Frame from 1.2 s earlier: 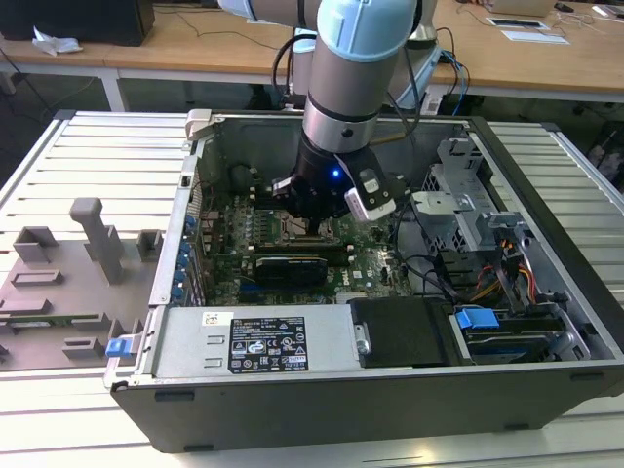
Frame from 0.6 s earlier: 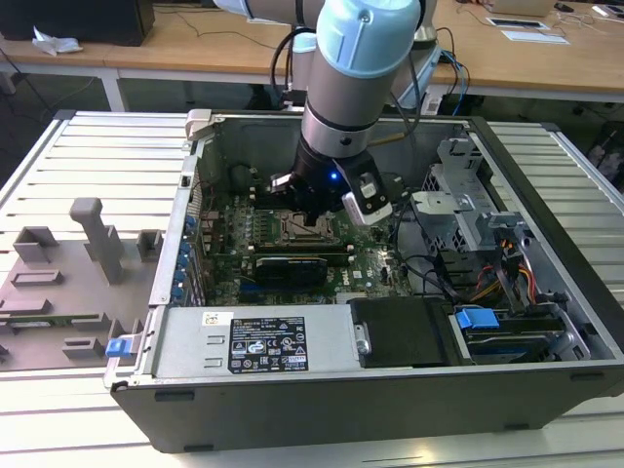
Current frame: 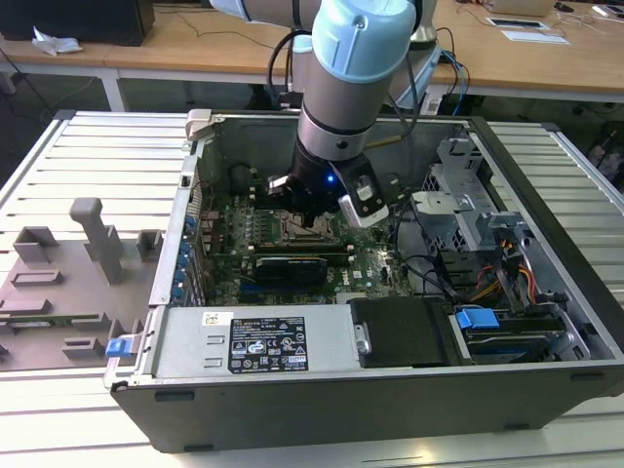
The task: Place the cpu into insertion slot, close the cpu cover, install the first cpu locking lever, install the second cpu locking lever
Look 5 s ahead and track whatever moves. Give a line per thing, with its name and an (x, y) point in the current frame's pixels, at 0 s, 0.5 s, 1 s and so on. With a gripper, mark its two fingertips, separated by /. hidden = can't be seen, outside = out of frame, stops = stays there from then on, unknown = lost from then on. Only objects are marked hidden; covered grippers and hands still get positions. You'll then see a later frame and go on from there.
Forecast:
gripper: (308, 225)/(308, 225) (313, 226)/(313, 226) (319, 226)/(319, 226) (319, 229)/(319, 229) (317, 234)/(317, 234) (301, 240)/(301, 240) (286, 245)/(286, 245) (281, 246)/(280, 246) (277, 246)/(277, 246) stops

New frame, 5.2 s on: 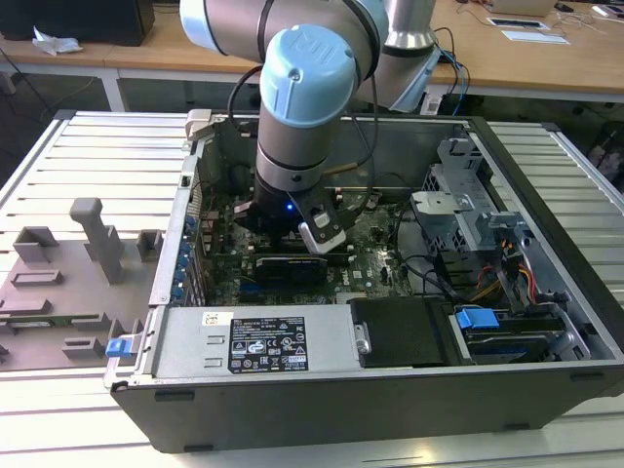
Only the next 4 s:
gripper: (275, 245)/(275, 245) (274, 247)/(274, 247) (275, 242)/(275, 243) (287, 240)/(287, 240) (299, 239)/(299, 239) (301, 239)/(301, 239) (302, 238)/(302, 238) (305, 233)/(304, 233) (306, 218)/(305, 218)

